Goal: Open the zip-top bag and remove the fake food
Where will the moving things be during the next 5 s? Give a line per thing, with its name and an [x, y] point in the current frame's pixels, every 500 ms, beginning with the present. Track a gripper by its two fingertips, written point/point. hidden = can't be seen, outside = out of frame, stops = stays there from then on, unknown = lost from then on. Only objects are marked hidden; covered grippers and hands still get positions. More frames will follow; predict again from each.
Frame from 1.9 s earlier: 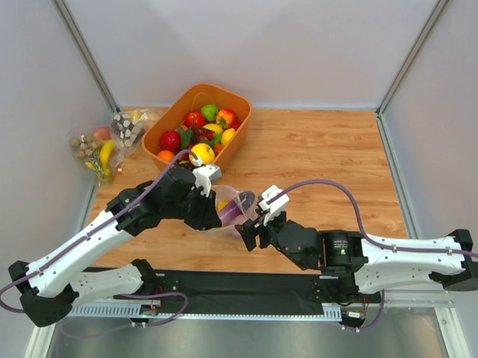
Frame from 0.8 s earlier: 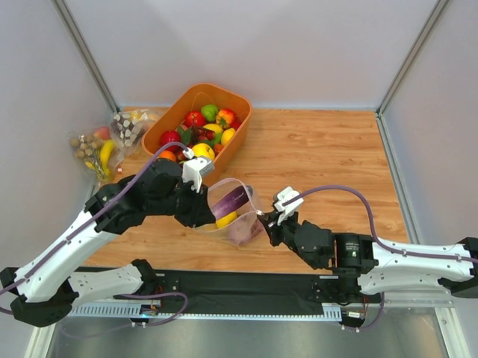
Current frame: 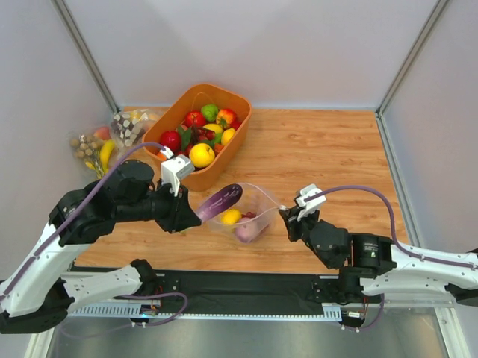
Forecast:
clear zip-top bag: [244, 213] [254, 218] [246, 231] [244, 236] [248, 233] [249, 230] [248, 228] [243, 225] [238, 223] [241, 224] [246, 226]
purple toy eggplant: [219, 204] [214, 131] [217, 127] [218, 124] stops
toy red onion: [246, 230] [261, 231] [260, 234] [259, 235] [259, 235] [259, 234] [260, 234] [256, 235] [251, 237] stops
small yellow toy fruit: [231, 217] [244, 222] [249, 227] [251, 229] [250, 228] [249, 227] [248, 227] [242, 226] [234, 225] [233, 227] [235, 230]
red toy grapes: [252, 220] [264, 220] [262, 224] [260, 225] [260, 224] [260, 223] [261, 222] [255, 221] [249, 221] stops
robot's left gripper: [197, 219]/[200, 221] [200, 150]/[204, 151] [195, 114]/[199, 114] [187, 117]/[211, 119] [210, 170]/[229, 187] [225, 213]/[237, 235] [233, 224]/[233, 224] [215, 208]/[215, 208] [220, 210]/[220, 210] [229, 214]/[229, 214] [233, 219]/[233, 219]
robot's right gripper: [281, 210]/[281, 209] [294, 210]/[294, 210] [279, 218]/[279, 218] [275, 219]/[276, 219] [281, 219]/[282, 219] [287, 217]/[287, 217] [288, 215]/[291, 214] [263, 216]/[275, 212] [246, 230]/[259, 226] [250, 230]/[259, 229] [251, 227]/[268, 227]

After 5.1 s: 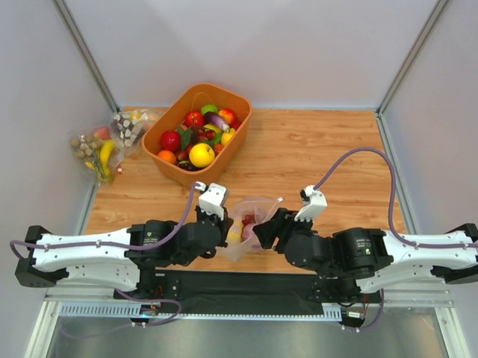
clear zip-top bag: [247, 227] [246, 230] [245, 234] [248, 237] [250, 240] [253, 236] [255, 232] [264, 228] [278, 231] [294, 231] [293, 230]
red toy grapes: [249, 222] [247, 222] [244, 225] hidden hidden hidden hidden hidden [296, 224] [316, 216] [316, 215]
robot's left gripper: [233, 220]/[233, 220] [237, 224]/[237, 224] [214, 210]/[232, 220] [258, 241]/[265, 250] [246, 234]/[257, 242] [252, 237]/[262, 245] [251, 227]/[266, 240] [257, 217]/[272, 232] [274, 223]/[287, 239] [293, 232]/[297, 237] [292, 232]/[293, 233]
robot's right gripper: [255, 226]/[271, 227] [268, 229]/[271, 229] [263, 231]/[263, 231] [269, 229]/[269, 229] [267, 233]/[267, 233] [268, 233]/[268, 233] [277, 232]/[277, 232] [268, 236]/[268, 236] [276, 241]/[276, 241] [281, 242]/[281, 242] [286, 241]/[286, 241]

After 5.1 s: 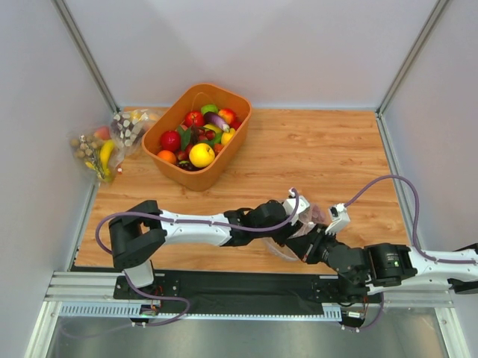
clear zip-top bag: [293, 230] [294, 226] [292, 223] [284, 223] [277, 222] [279, 222] [281, 221] [273, 224] [270, 222] stops
toy red onion: hidden hidden [305, 227] [299, 229] [293, 229] hidden hidden hidden [271, 227] [272, 227] [277, 228]
red toy grapes: [316, 215] [317, 212] [315, 211] [306, 211] [297, 211] hidden hidden hidden [285, 207] [287, 207] [291, 210]
robot's left gripper: [291, 226]/[298, 236] [295, 222]/[306, 236] [277, 222]/[288, 235] [269, 219]/[281, 231] [277, 219]/[288, 232] [279, 218]/[291, 230] [282, 218]/[294, 230] [268, 236]/[268, 236] [248, 224]/[248, 225] [263, 229]/[264, 230] [269, 233]/[274, 240]
robot's right gripper: [286, 241]/[286, 241] [296, 237]/[309, 239] [315, 219]/[326, 225] [309, 213]/[326, 218] [300, 221]/[309, 223] [293, 219]/[299, 220] [294, 218]/[299, 219] [290, 217]/[295, 218] [291, 217]/[295, 218] [291, 217]/[296, 218] [295, 219]/[299, 220]

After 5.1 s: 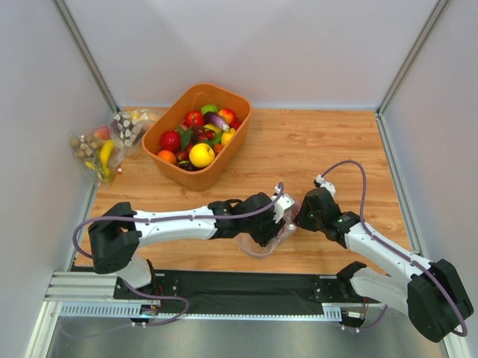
clear zip-top bag: [269, 226] [273, 226] [276, 224] [275, 221] [270, 219] [268, 218] [265, 217] [264, 216] [266, 216] [268, 216] [270, 215]
small yellow toy fruit: hidden hidden [261, 203] [262, 200] [266, 195] hidden hidden hidden [267, 194] [267, 194] hidden
robot's left gripper: [270, 233]/[276, 240] [271, 226]/[281, 238] [272, 219]/[283, 233] [275, 228]/[275, 228] [259, 221]/[268, 234] [249, 212]/[266, 231] [243, 204]/[264, 221] [248, 211]/[267, 227] [254, 224]/[266, 236] [255, 219]/[271, 234] [259, 219]/[270, 230]

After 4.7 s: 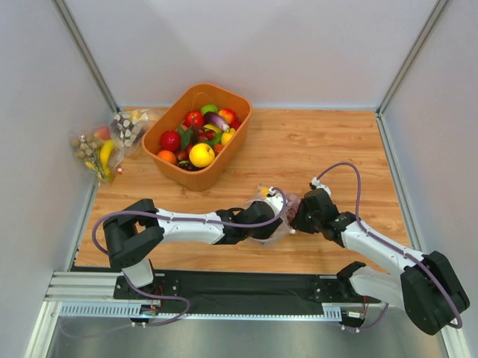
clear zip-top bag: [269, 216] [272, 215] [271, 215] [263, 218] [258, 219] [257, 219] [257, 219] [258, 219] [259, 219] [263, 218] [266, 217]
toy red onion: hidden [269, 223] [256, 232] [227, 219] [198, 169] [183, 134] [180, 148] [179, 151] stops
robot's left gripper: [258, 219]/[270, 231] [258, 219]/[269, 230] [243, 230]/[253, 242] [218, 227]/[228, 241] [182, 170]/[198, 178] [177, 126]/[193, 127] [165, 128]/[191, 129] [200, 183]/[222, 199] [230, 227]/[247, 246] [243, 220]/[262, 237] [254, 218]/[273, 235]
robot's right gripper: [291, 223]/[295, 224] [292, 224]/[296, 225] [294, 226]/[298, 227] [298, 222]/[303, 222] [299, 215]/[303, 215] [299, 215]/[304, 215] [302, 214]/[306, 214] [300, 199]/[304, 199] [287, 197]/[300, 199] [290, 205]/[295, 206] [288, 209]/[288, 209]

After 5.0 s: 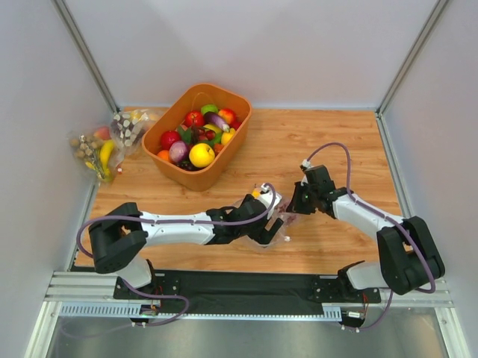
clear zip-top bag: [267, 217] [267, 220] [267, 223] [267, 224] [268, 224] [269, 225] [269, 226] [270, 224] [272, 222] [268, 226] [264, 231]
small yellow toy fruit: [258, 196] [266, 200] [273, 204] [275, 205] [275, 206] [278, 206] [277, 206] [279, 206] [282, 207] hidden hidden
red toy grapes: [286, 213] [286, 223] [287, 232] [287, 234] [287, 236] [289, 237] [291, 238] [290, 239] [290, 239] [287, 241] [285, 242]
robot's left gripper: [254, 218]/[273, 234] [247, 212]/[268, 224] [254, 225]/[272, 238] [246, 225]/[265, 233] [243, 219]/[263, 224] [254, 222]/[274, 227] [267, 230]/[286, 237] [262, 223]/[282, 228] [274, 223]/[288, 226] [285, 228]/[285, 228] [269, 231]/[269, 231]
robot's right gripper: [288, 209]/[288, 209] [290, 224]/[290, 224] [288, 231]/[289, 231] [292, 231]/[292, 232] [293, 233]/[293, 233] [292, 234]/[293, 235] [289, 234]/[290, 234] [290, 234]/[291, 234] [290, 234]/[291, 234] [291, 236]/[291, 236] [290, 230]/[290, 230]

